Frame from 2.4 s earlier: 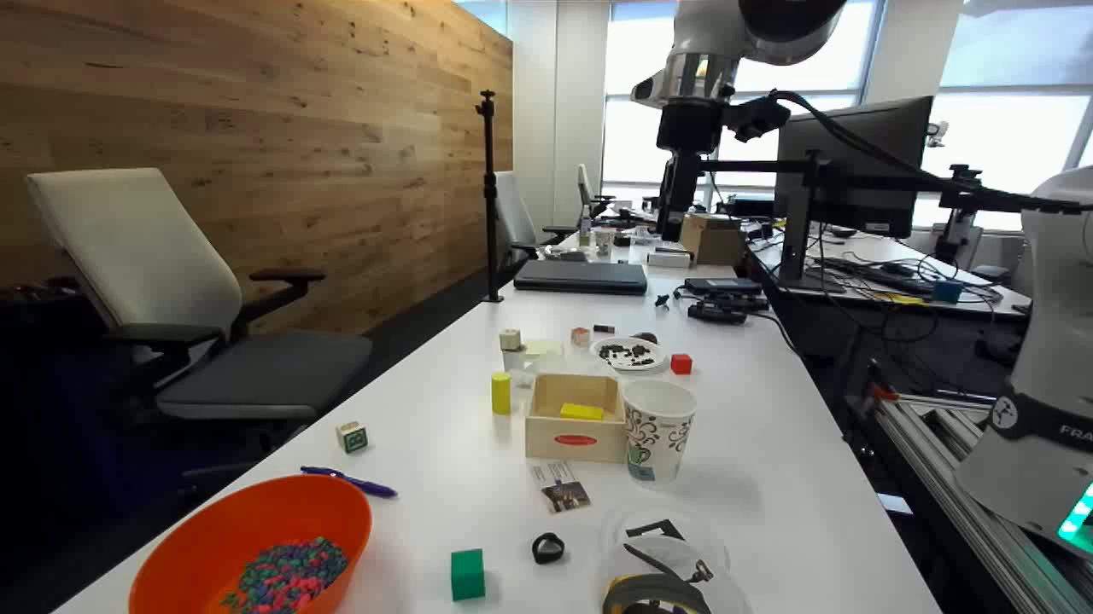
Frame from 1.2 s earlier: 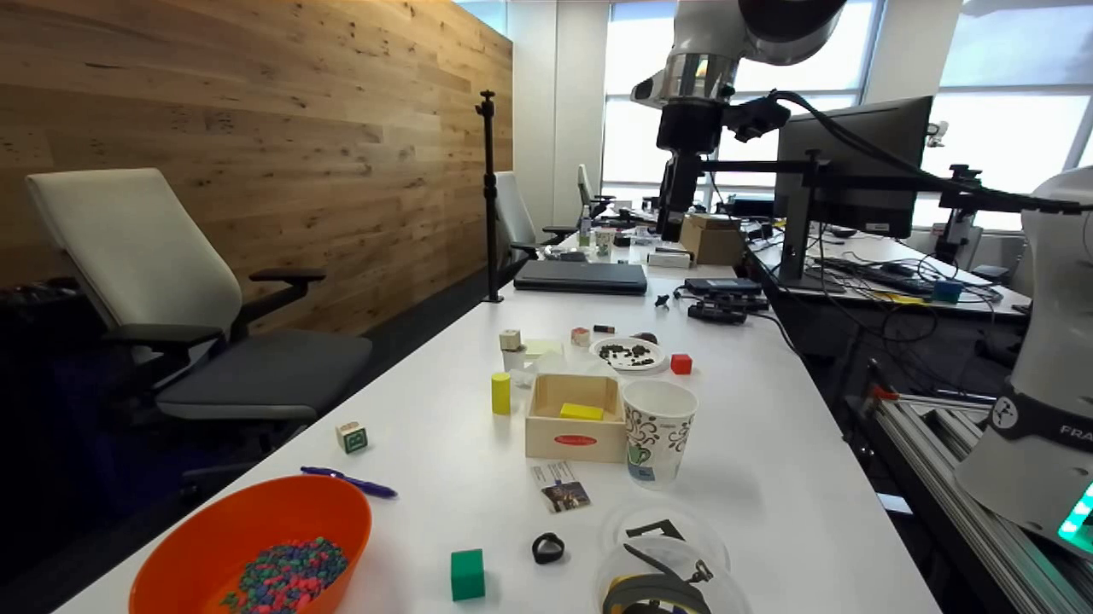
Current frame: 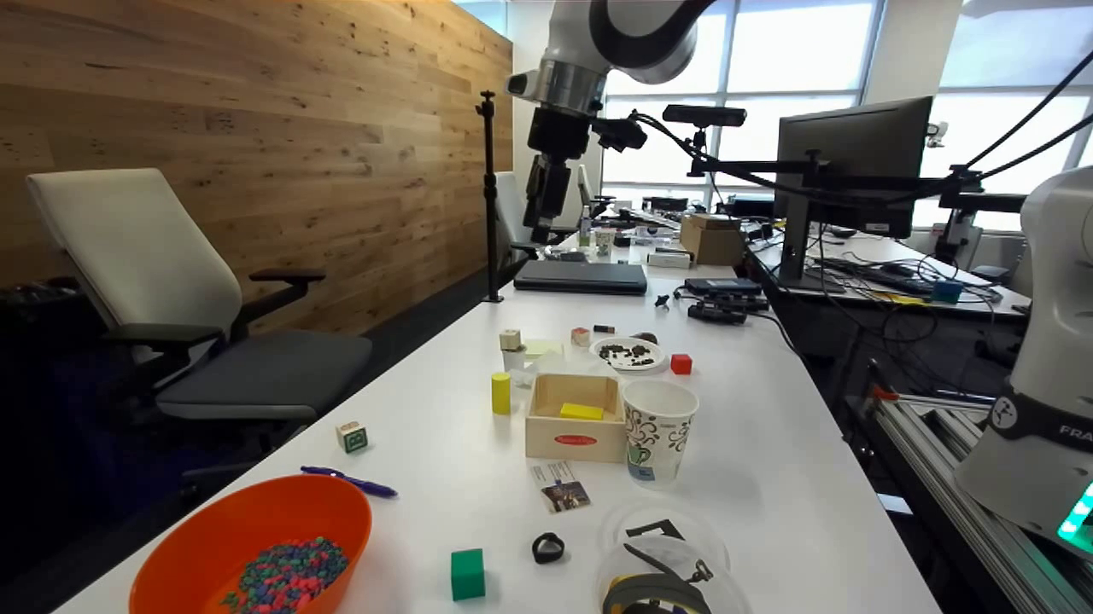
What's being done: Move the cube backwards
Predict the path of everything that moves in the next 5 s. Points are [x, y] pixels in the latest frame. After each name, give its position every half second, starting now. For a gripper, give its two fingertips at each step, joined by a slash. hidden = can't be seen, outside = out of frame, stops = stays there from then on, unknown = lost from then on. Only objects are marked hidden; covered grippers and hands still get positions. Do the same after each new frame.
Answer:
gripper: [532, 227]/[539, 243] [455, 249]/[449, 255] [420, 256]/[398, 256] [441, 292]/[418, 294] [395, 330]/[351, 329] [380, 363]/[322, 369] [380, 359]/[322, 371] [394, 375]/[338, 391] [402, 391]/[345, 408] [398, 398]/[337, 414] [388, 410]/[328, 430]

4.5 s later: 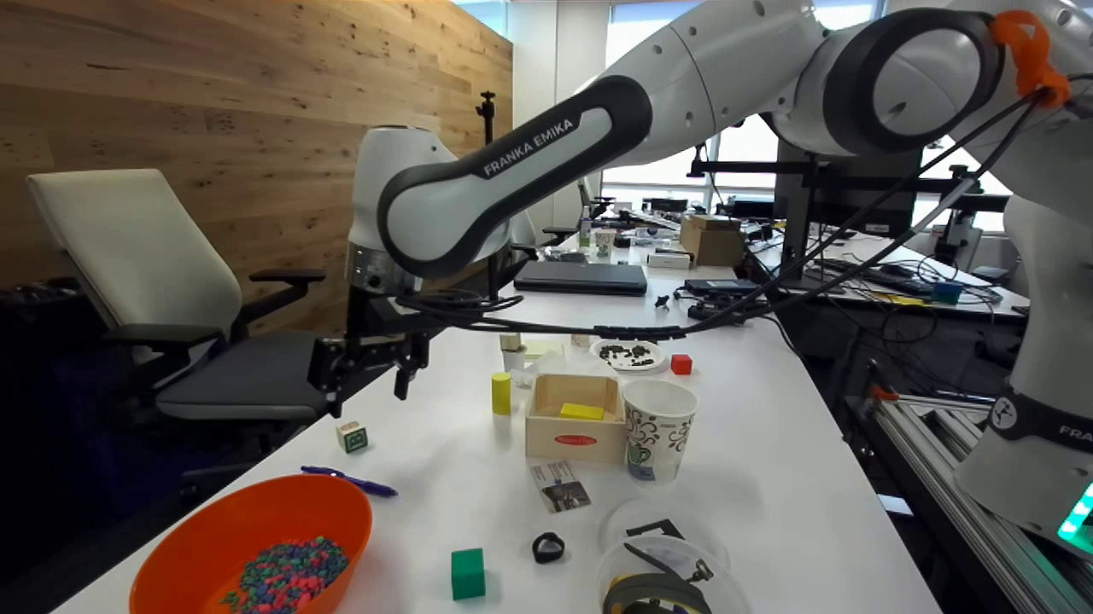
wooden cube with green print: [352, 437] [352, 437] [352, 437] [350, 438] [345, 437] [350, 428] [361, 415] [399, 419] [451, 434] [490, 451] [512, 462]
gripper: [398, 397]/[337, 413] [389, 410]/[328, 430] [380, 417]/[325, 436] [364, 422]/[326, 435] [351, 425]/[329, 433] [344, 407]/[321, 415] [358, 391]/[337, 400] [398, 410]/[380, 421] [459, 423]/[444, 435] [502, 442]/[490, 456] [516, 454]/[504, 471]

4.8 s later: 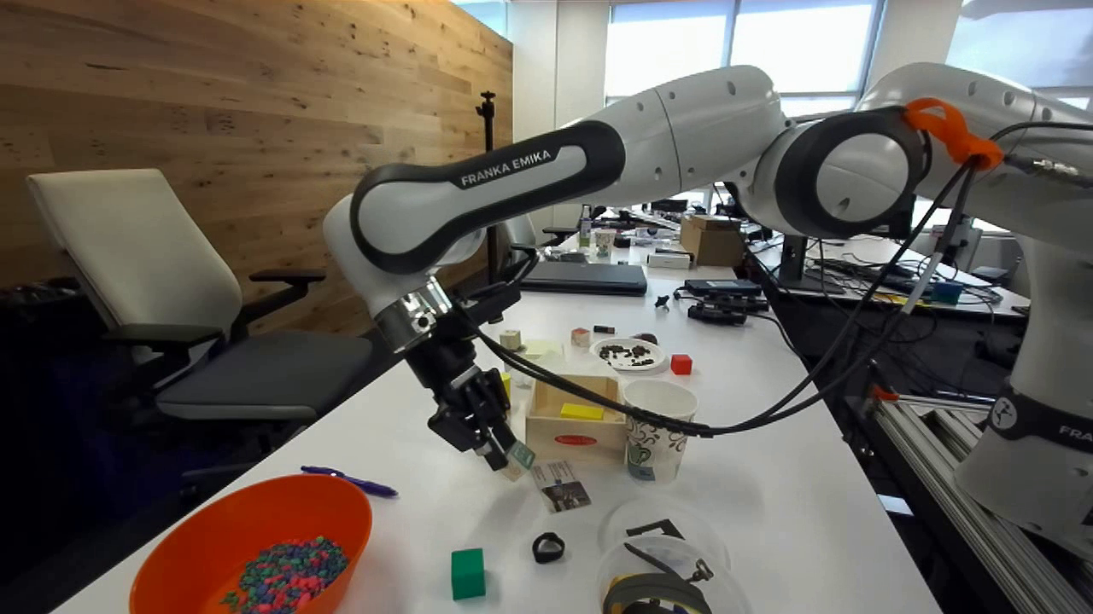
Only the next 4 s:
gripper: [514, 450]/[503, 465] [508, 447]/[485, 477] [425, 426]/[380, 457] [366, 366]/[313, 388] [360, 296]/[312, 319] [356, 266]/[309, 285] [367, 254]/[319, 270] [392, 254]/[343, 267] [419, 260]/[371, 272]

